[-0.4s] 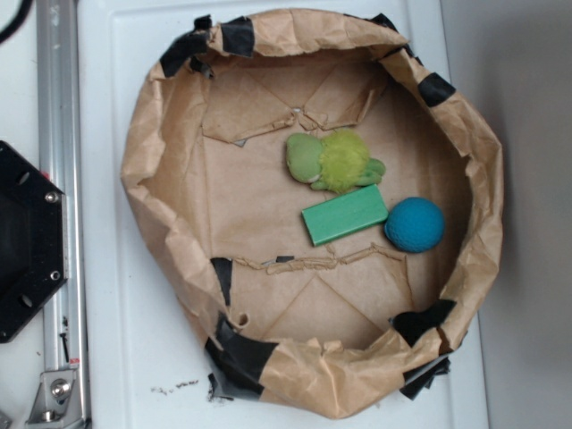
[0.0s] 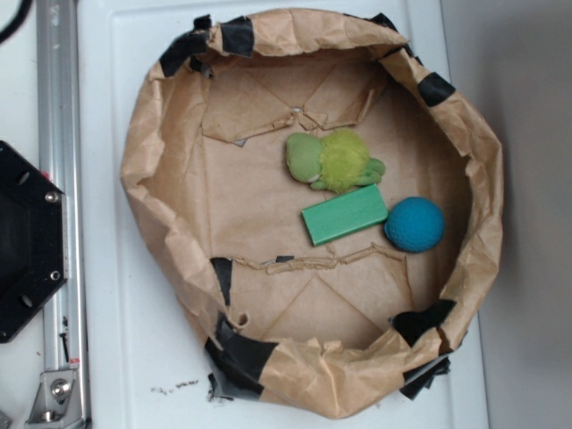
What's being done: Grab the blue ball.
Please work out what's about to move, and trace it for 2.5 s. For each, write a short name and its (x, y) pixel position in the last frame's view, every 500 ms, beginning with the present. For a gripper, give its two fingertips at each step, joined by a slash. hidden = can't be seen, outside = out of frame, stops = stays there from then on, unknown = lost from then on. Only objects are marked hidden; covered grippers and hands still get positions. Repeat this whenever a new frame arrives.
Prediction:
robot's right gripper: outside (251, 137)/(236, 247) (369, 127)/(365, 214) (404, 150)/(400, 223) (394, 147)/(390, 194) (346, 130)/(348, 174)

